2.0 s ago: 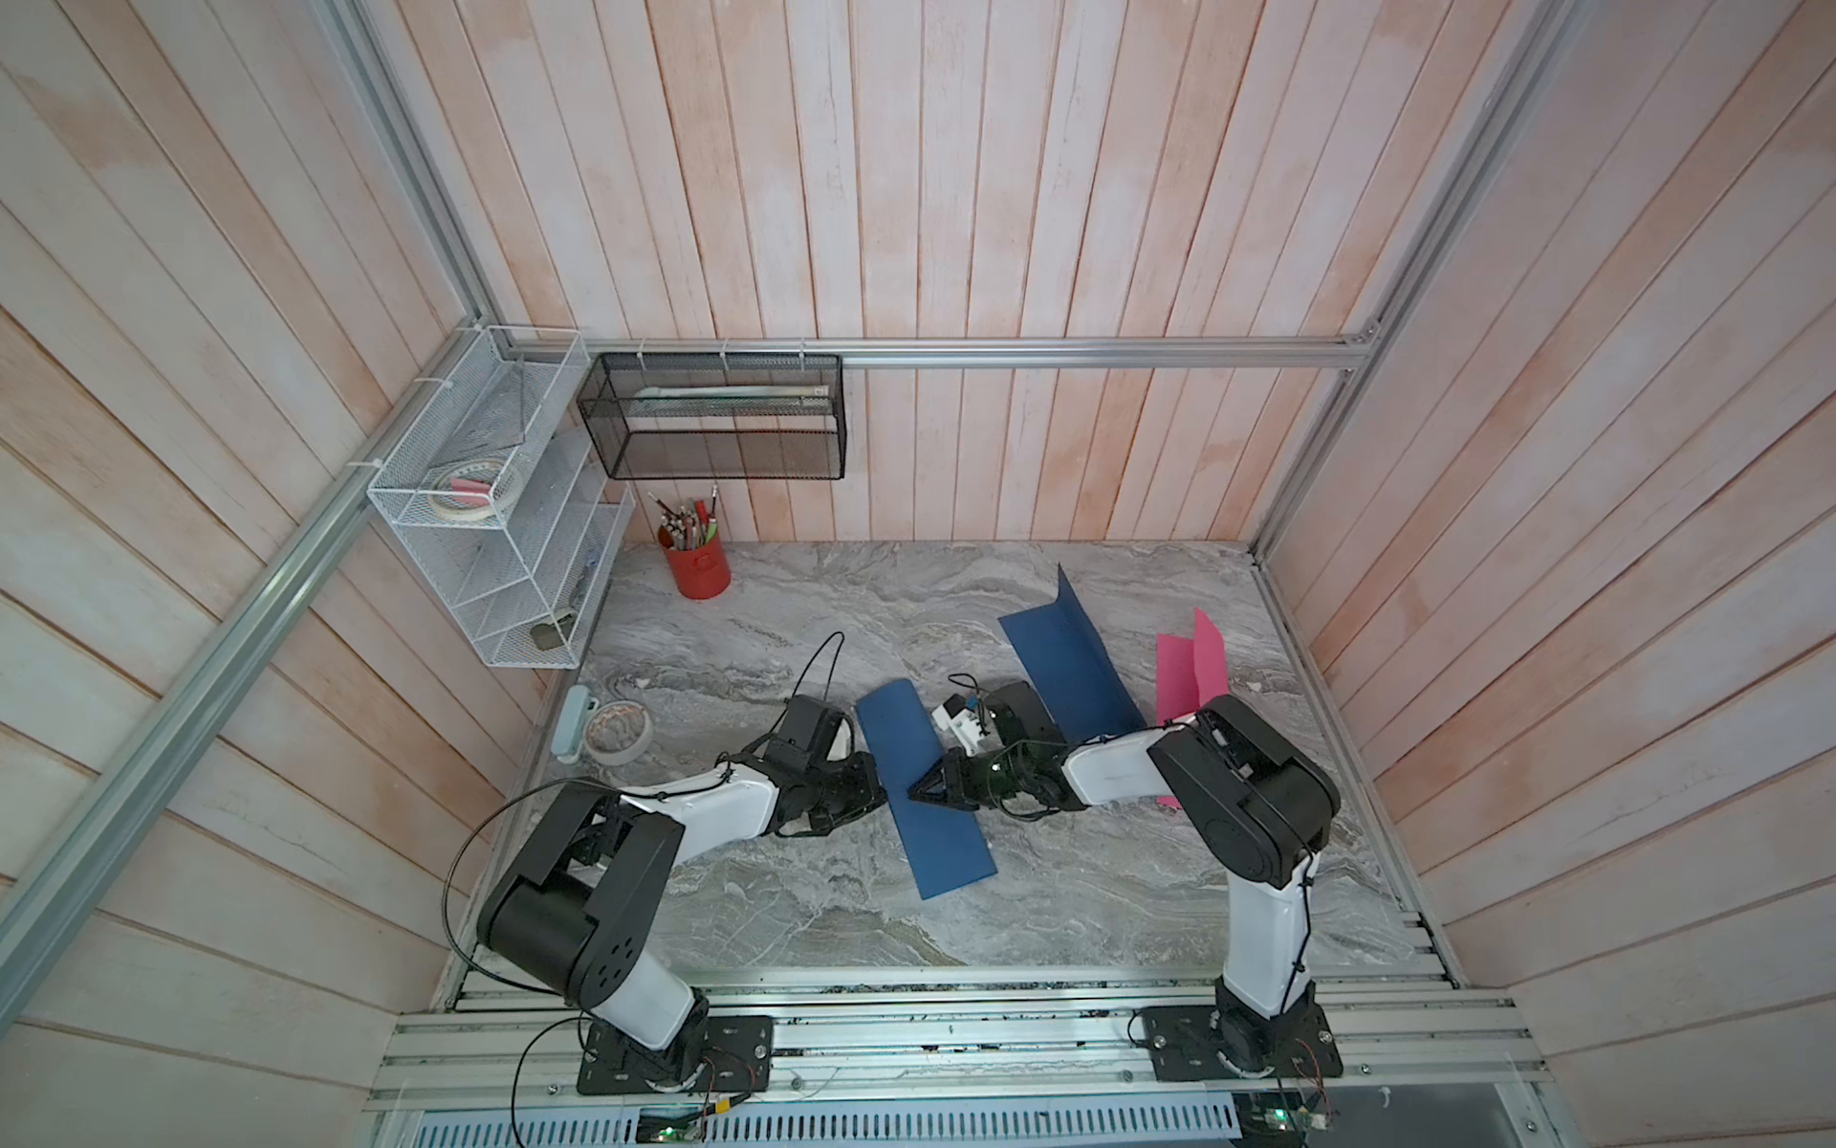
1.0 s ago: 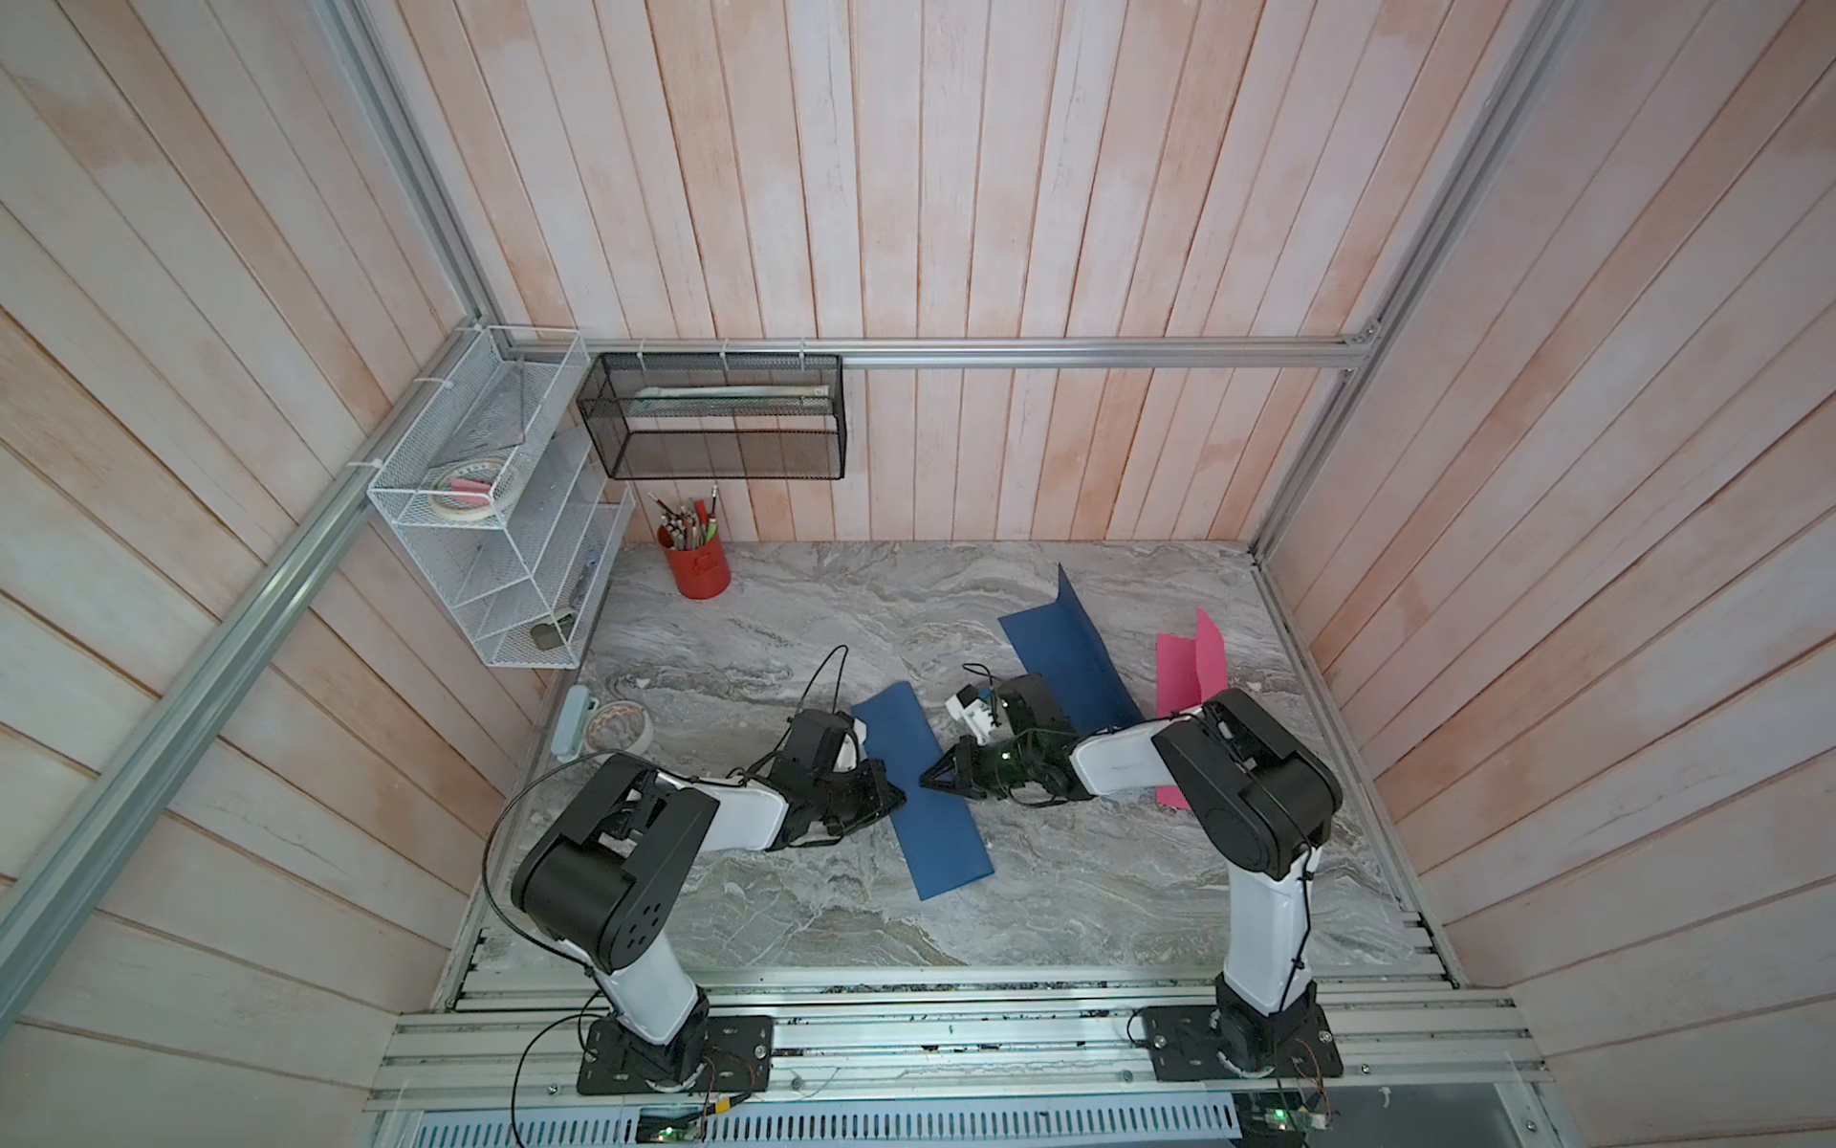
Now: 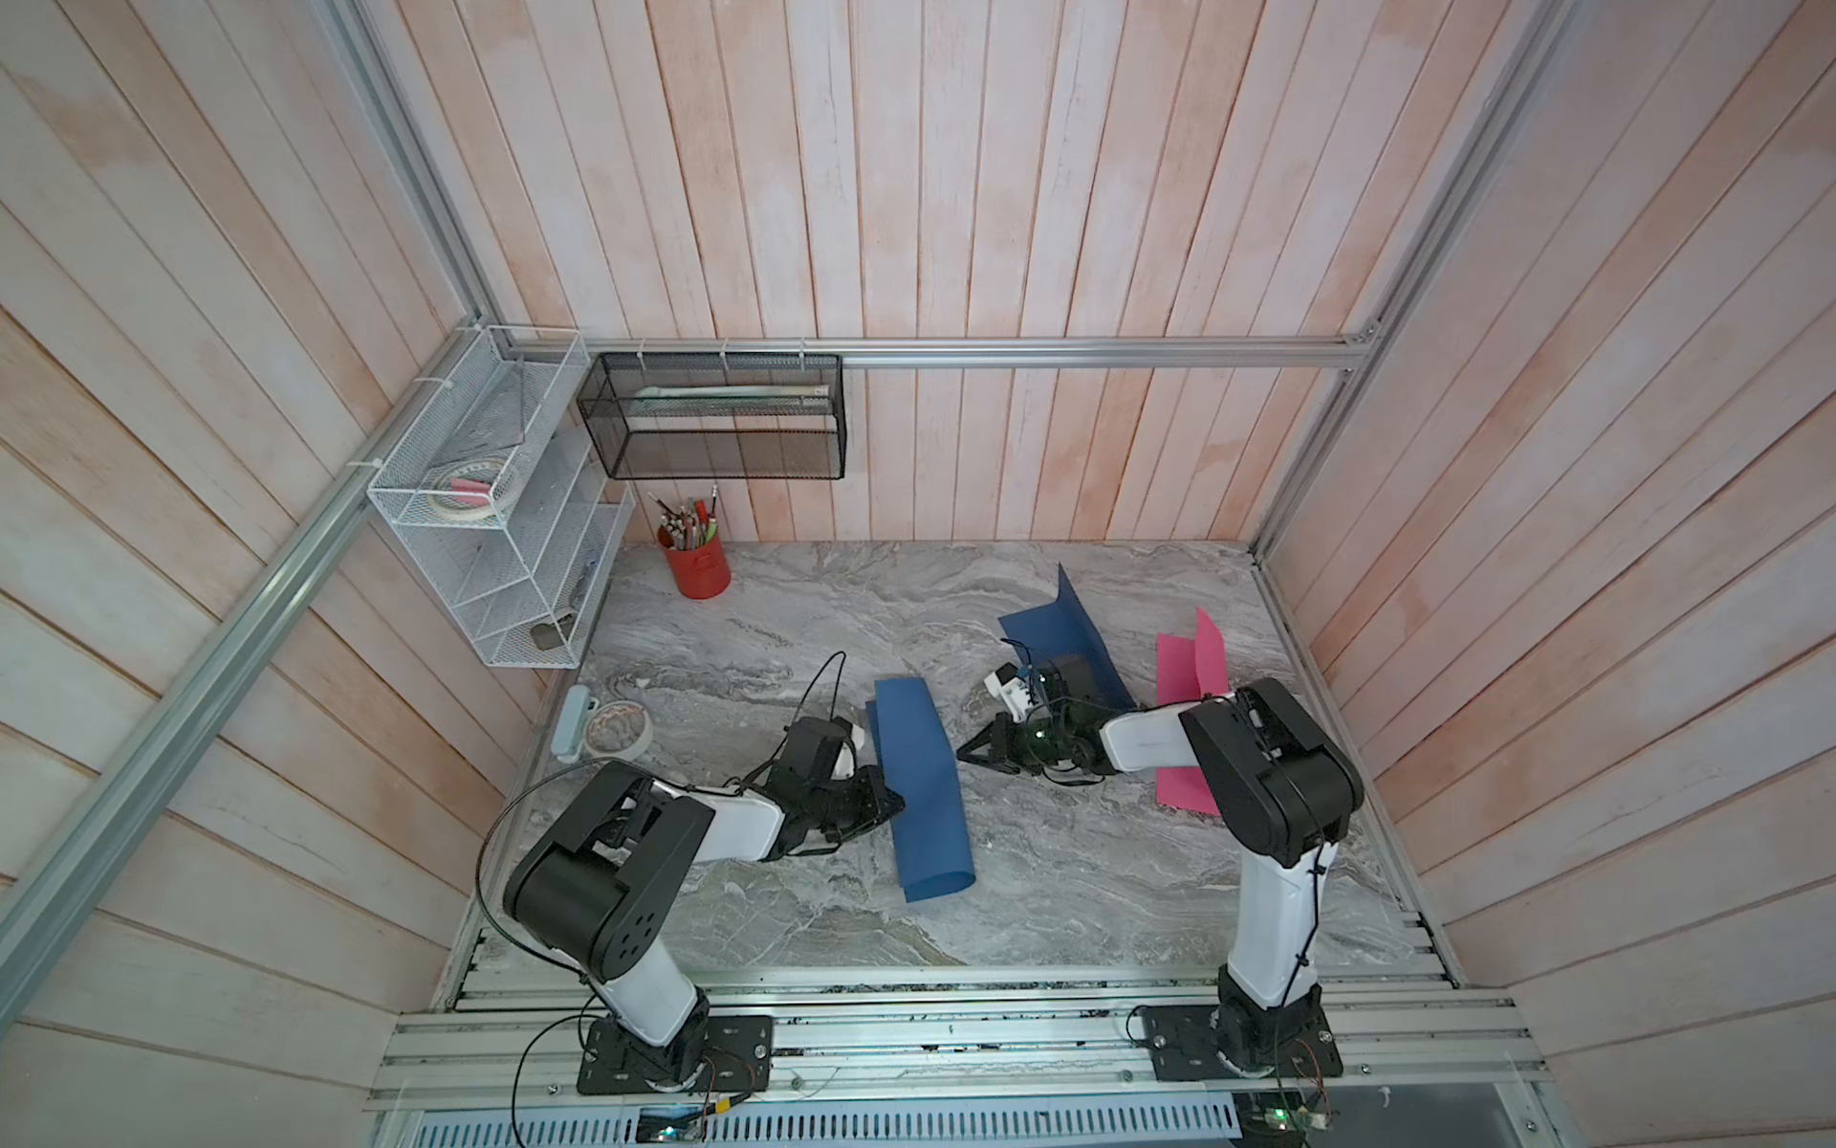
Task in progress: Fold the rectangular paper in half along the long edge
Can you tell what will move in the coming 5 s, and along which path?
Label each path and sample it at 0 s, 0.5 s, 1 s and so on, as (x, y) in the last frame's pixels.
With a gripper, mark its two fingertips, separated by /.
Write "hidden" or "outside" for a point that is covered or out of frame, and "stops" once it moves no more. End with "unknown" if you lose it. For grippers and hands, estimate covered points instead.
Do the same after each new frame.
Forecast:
robot's right gripper: (958, 755)/(958, 755) (949, 780)/(949, 780) (982, 787)/(982, 787) (958, 794)/(958, 794) (957, 772)/(957, 772) (964, 801)/(964, 801) (998, 810)/(999, 810) (970, 823)/(970, 823) (997, 830)/(997, 830) (971, 838)/(971, 838) (986, 831)/(986, 831)

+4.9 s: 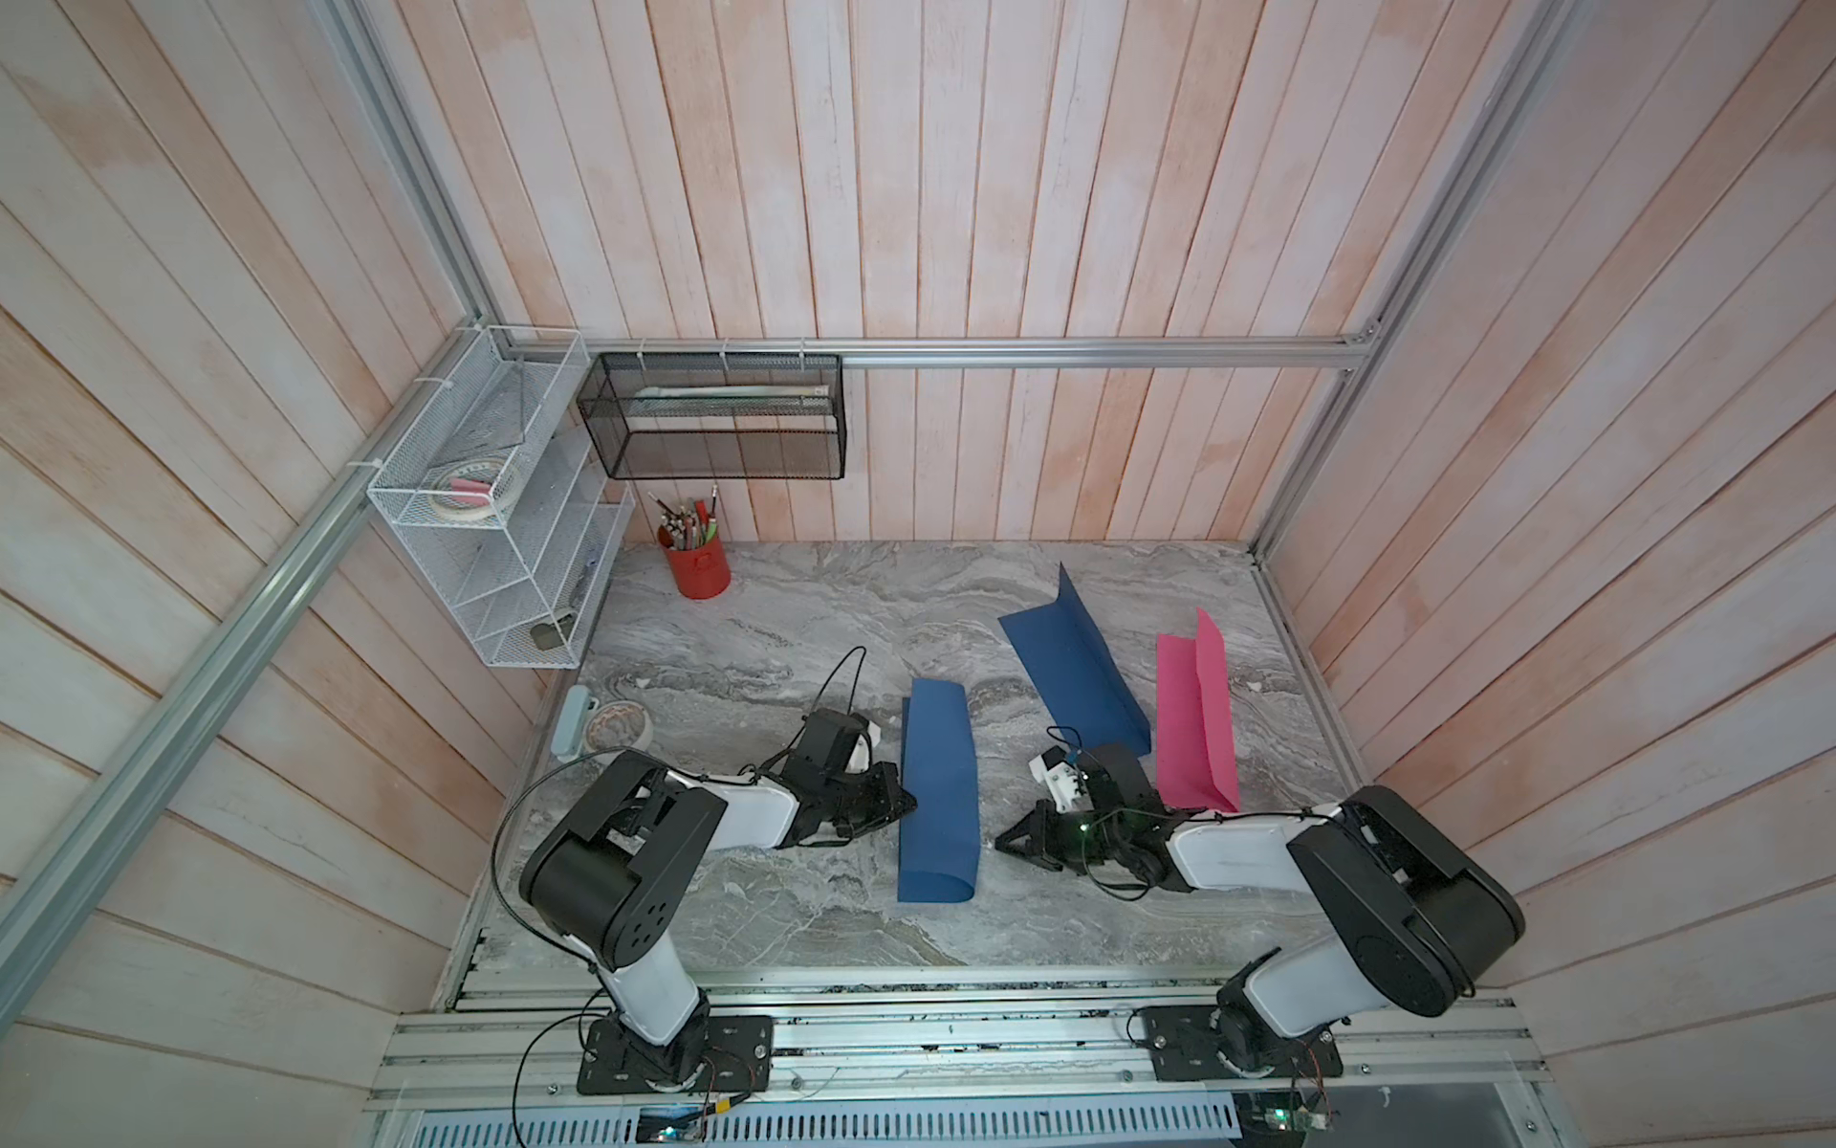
robot's right gripper: (997, 843)/(997, 843) (975, 853)/(975, 854) (986, 844)/(986, 844) (978, 872)/(978, 872) (977, 844)/(977, 844) (988, 891)/(988, 891) (974, 872)/(974, 872) (1000, 903)/(1000, 903) (979, 779)/(980, 779) (970, 741)/(970, 741) (985, 752)/(985, 752)

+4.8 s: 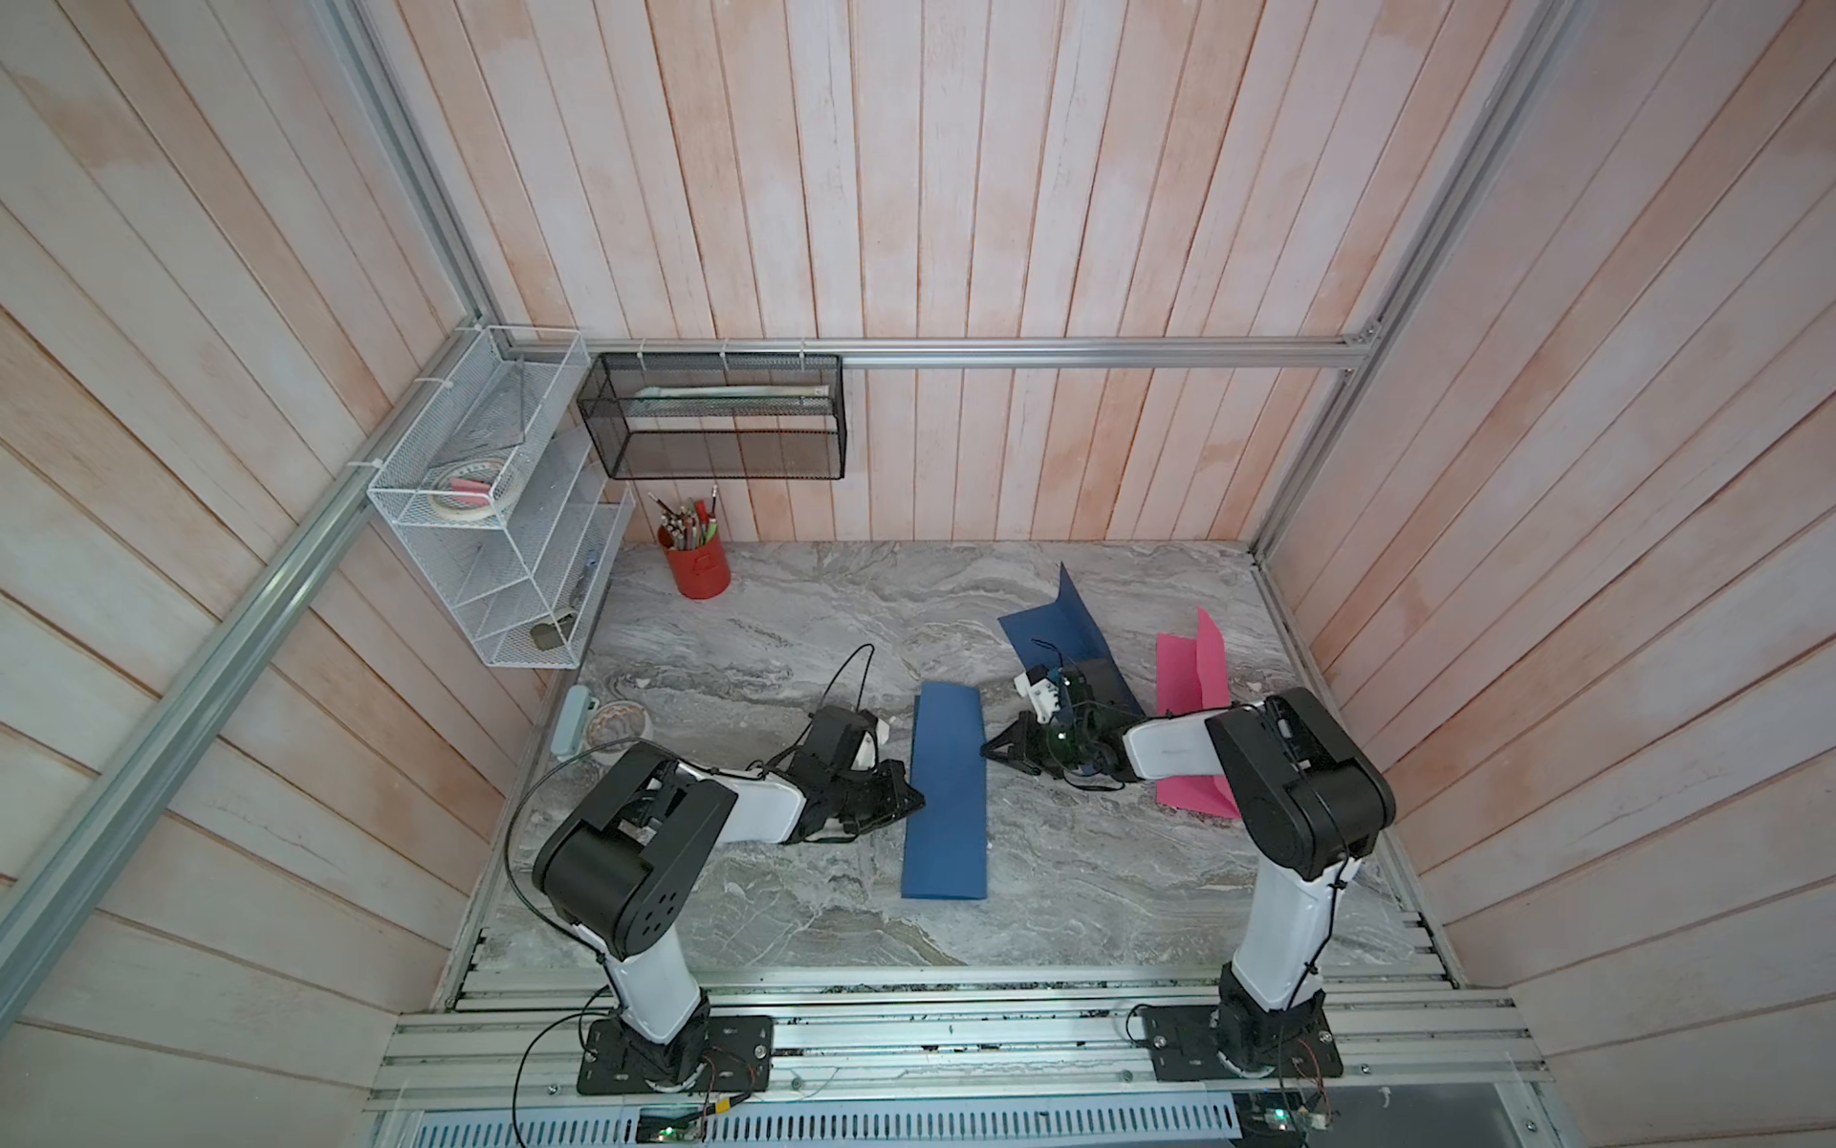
robot's left gripper: (922, 805)/(922, 805) (922, 805)/(922, 805) (925, 804)/(925, 804) (925, 804)/(926, 804) (917, 750)/(917, 750) stops
robot's right gripper: (983, 751)/(983, 751) (987, 751)/(988, 751) (983, 730)/(983, 730) (980, 736)/(980, 736) (979, 737)/(979, 737) (973, 738)/(973, 738) (985, 736)/(985, 736) (970, 729)/(970, 729) (979, 723)/(979, 723) (972, 713)/(972, 713) (964, 713)/(964, 713)

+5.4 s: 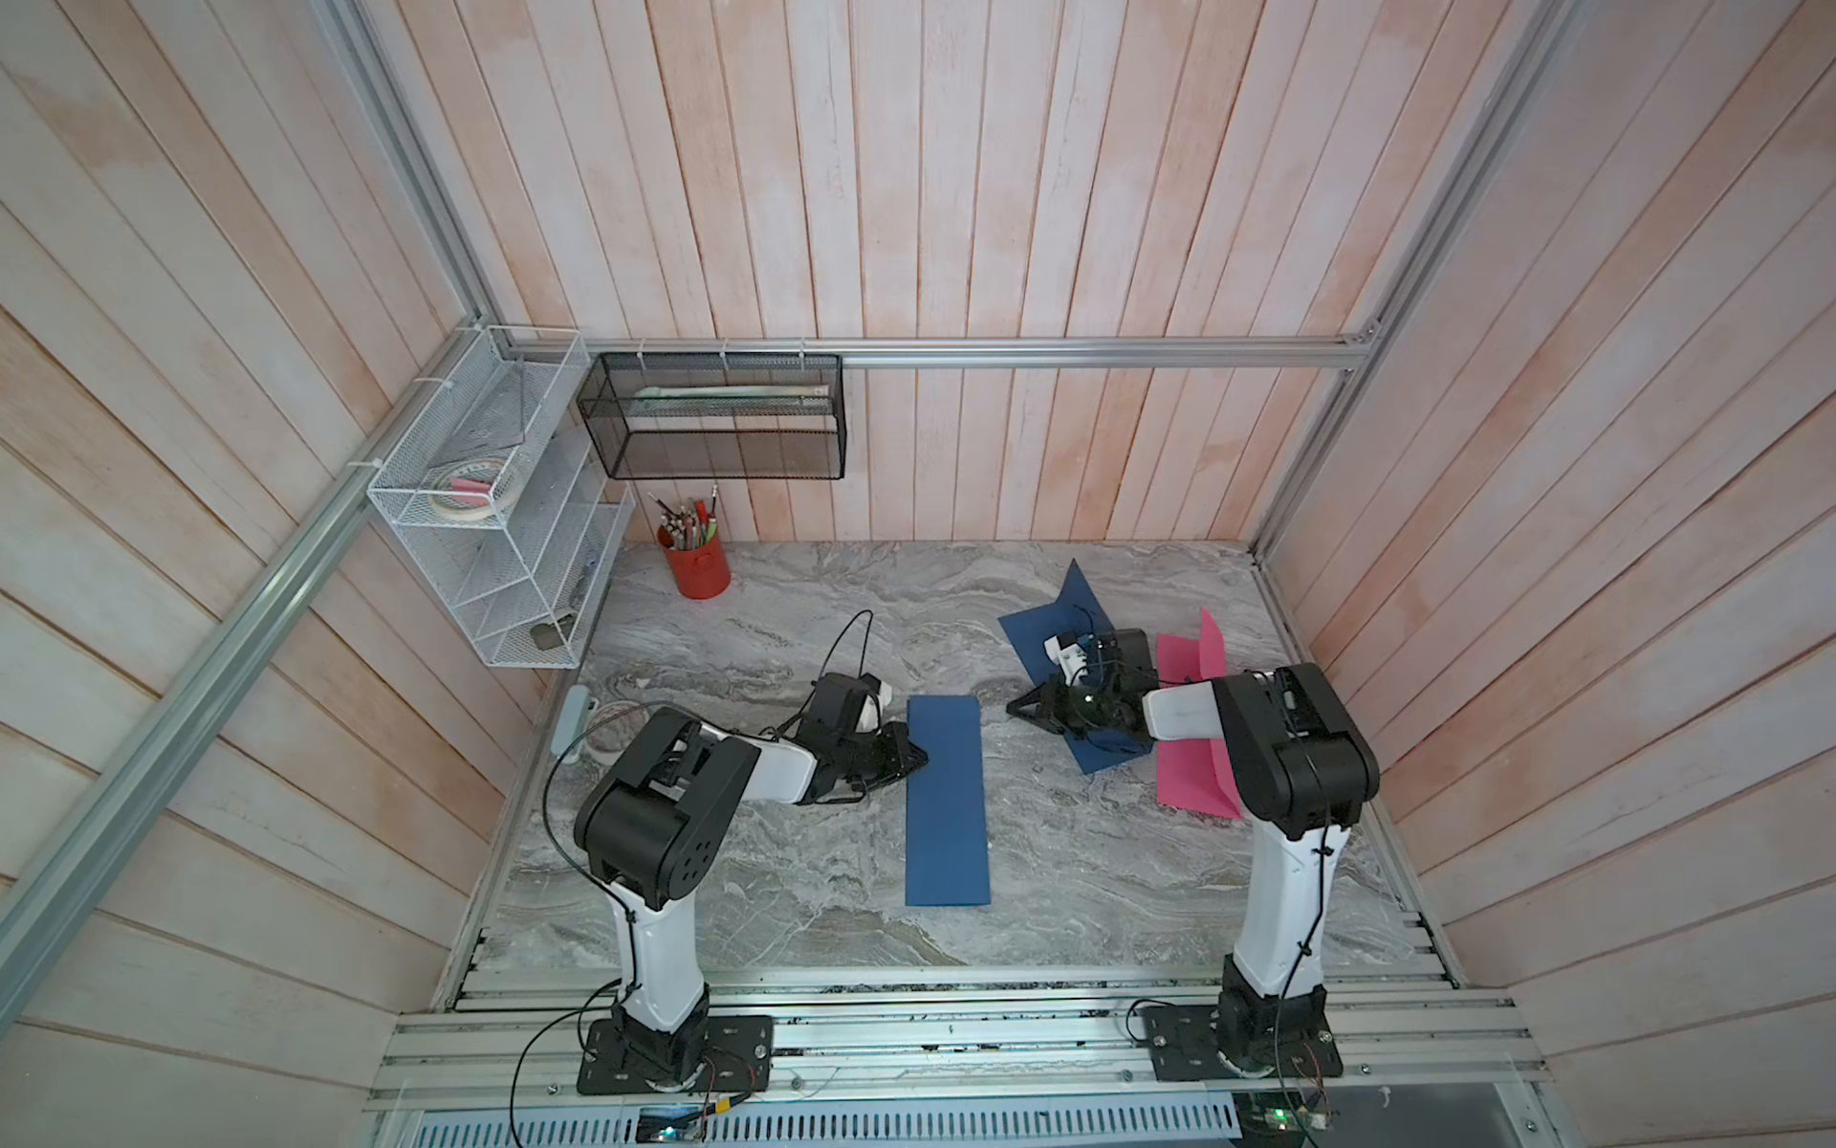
robot's right gripper: (1007, 709)/(1007, 709) (964, 704)/(965, 704) (1003, 708)/(1003, 708) (977, 713)/(984, 719) (957, 713)/(963, 717) (961, 726)/(965, 730) (960, 753)/(960, 753) (957, 790)/(963, 794) (956, 800)/(963, 805) (958, 817)/(965, 821) (967, 823)/(976, 829)

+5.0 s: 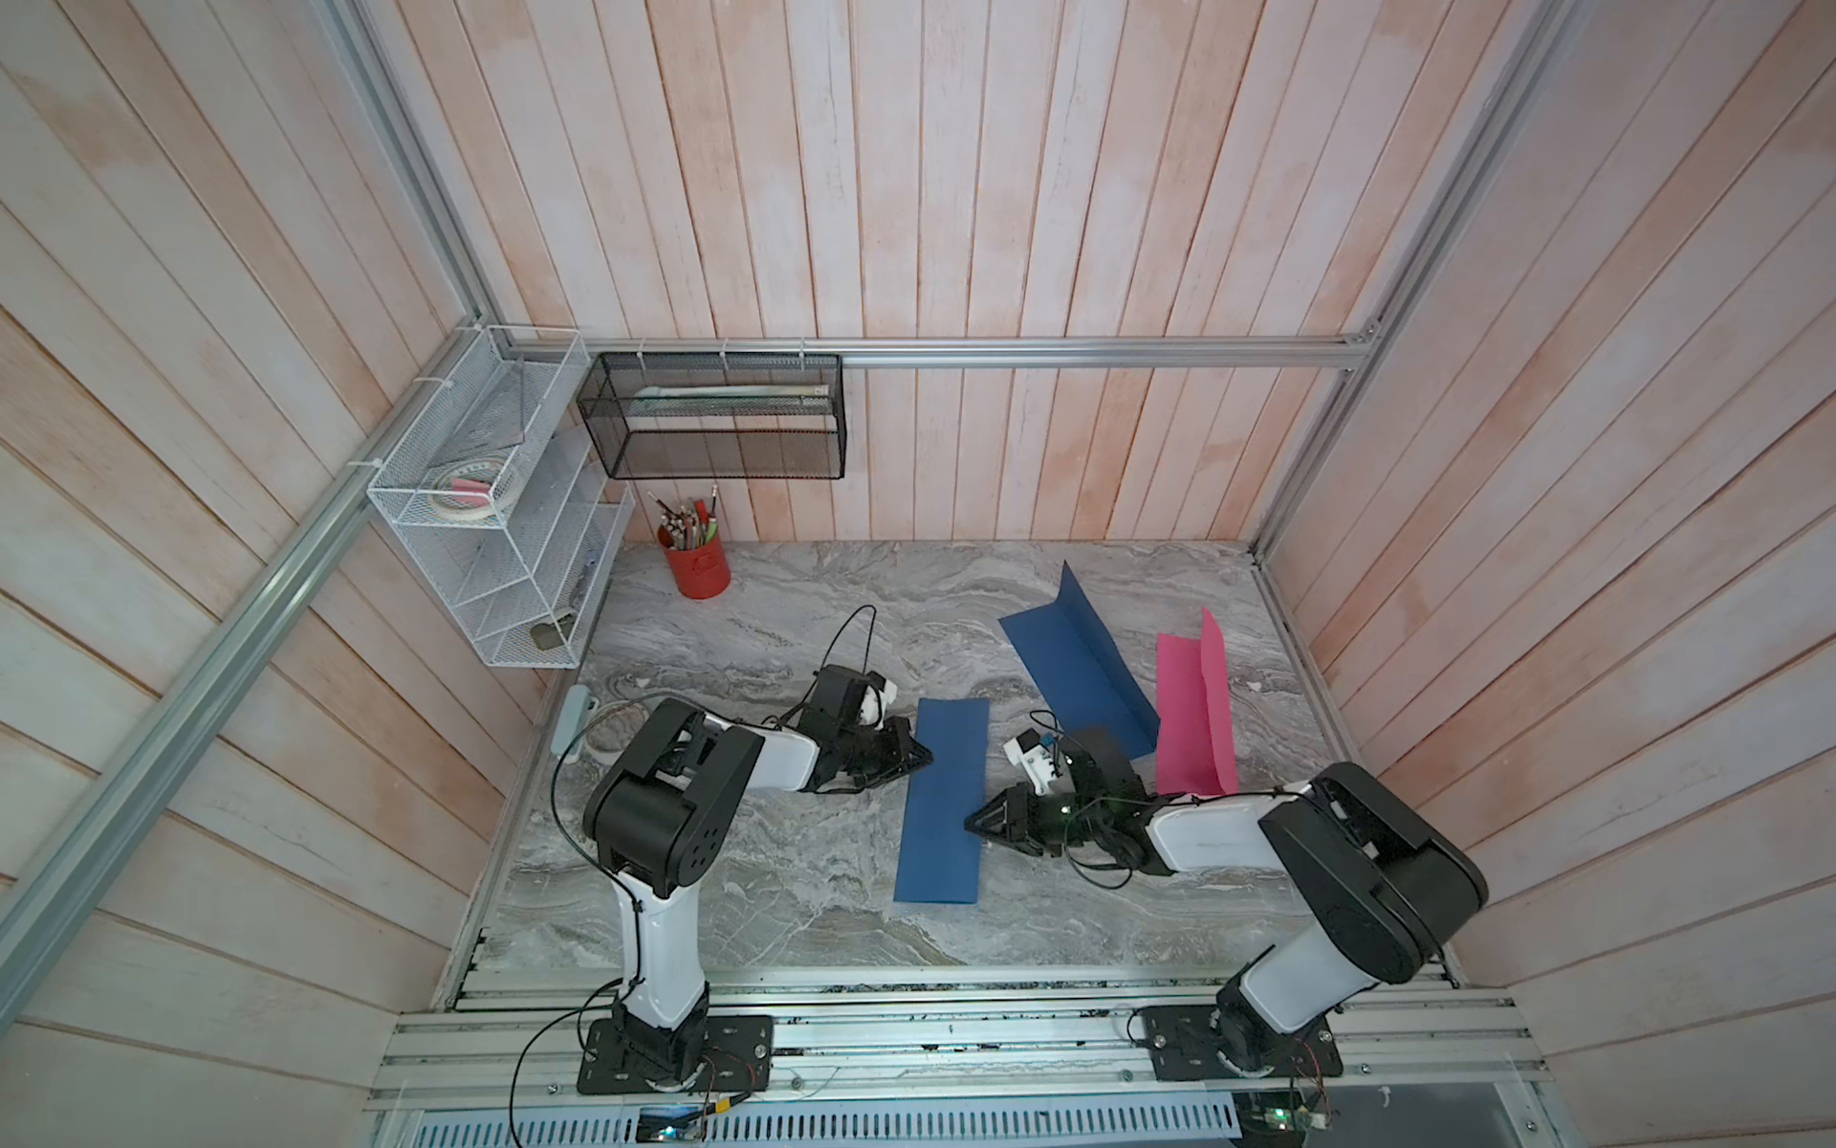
blue paper: (944, 801) (895, 735) stops
blue paper: (1079, 674) (1079, 674) (1079, 674) (1043, 724) (1006, 771) (1004, 781) stops
robot's left gripper: (929, 760)/(929, 759) (877, 693)/(877, 693) (875, 628)/(888, 618) (945, 660)/(958, 654) (990, 697)/(997, 693) (972, 740)/(975, 738) (970, 753)/(970, 753) stops
robot's right gripper: (967, 823)/(976, 829) (1081, 633)/(1090, 640) (1108, 647)/(1109, 648) (1048, 713)/(1049, 713) (1008, 785)/(1010, 786) (1023, 783)/(1024, 784) (1010, 725)/(1012, 727) (981, 675)/(999, 687) (954, 691)/(968, 696) (968, 690)/(968, 691) (982, 714)/(989, 719)

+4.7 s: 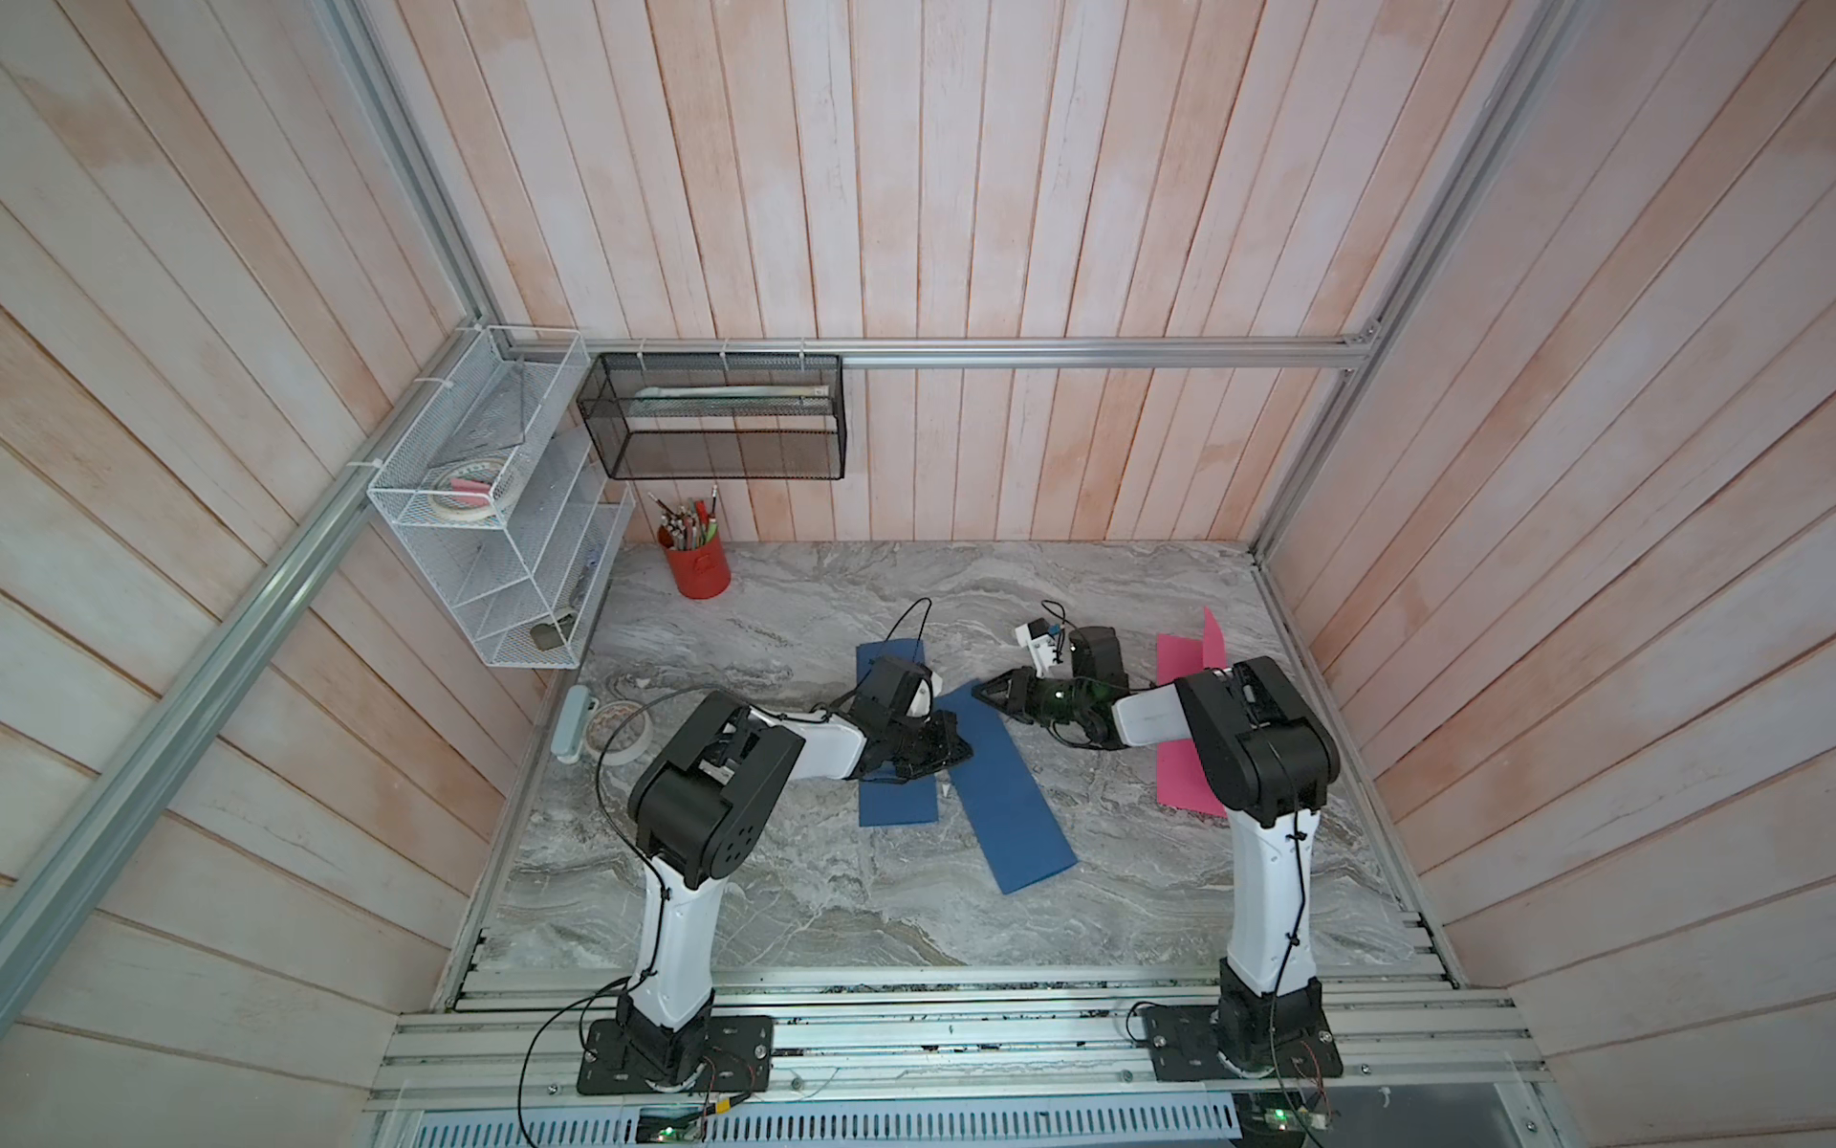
blue paper: (1001, 786) (1001, 786) (998, 789) (995, 796) (993, 801) (991, 796) (983, 770) (975, 744) (970, 729) stops
pink paper: (1196, 720) (1196, 720) (1196, 720) (1196, 720) (1196, 720) (1196, 720) (1196, 720) (1196, 720) (1196, 720) (1189, 720) (1144, 723)
robot's left gripper: (971, 754)/(971, 754) (973, 754)/(973, 754) (974, 755)/(975, 755) (979, 761)/(980, 761) (980, 761)/(980, 761) (980, 763)/(980, 762) (980, 762)/(981, 762) (972, 740)/(972, 740) (951, 674)/(968, 666) (938, 654)/(968, 643) (954, 686)/(984, 674)
robot's right gripper: (973, 692)/(979, 696) (988, 724)/(988, 724) (995, 754)/(1001, 759) (1004, 784)/(1010, 789) (1007, 825)/(1007, 826) (1005, 851)/(1005, 851) (1011, 853)/(1013, 854) (1027, 850)/(1038, 861) (1197, 666)/(1202, 674) (1214, 724)/(1222, 736) (1163, 722)/(1172, 732)

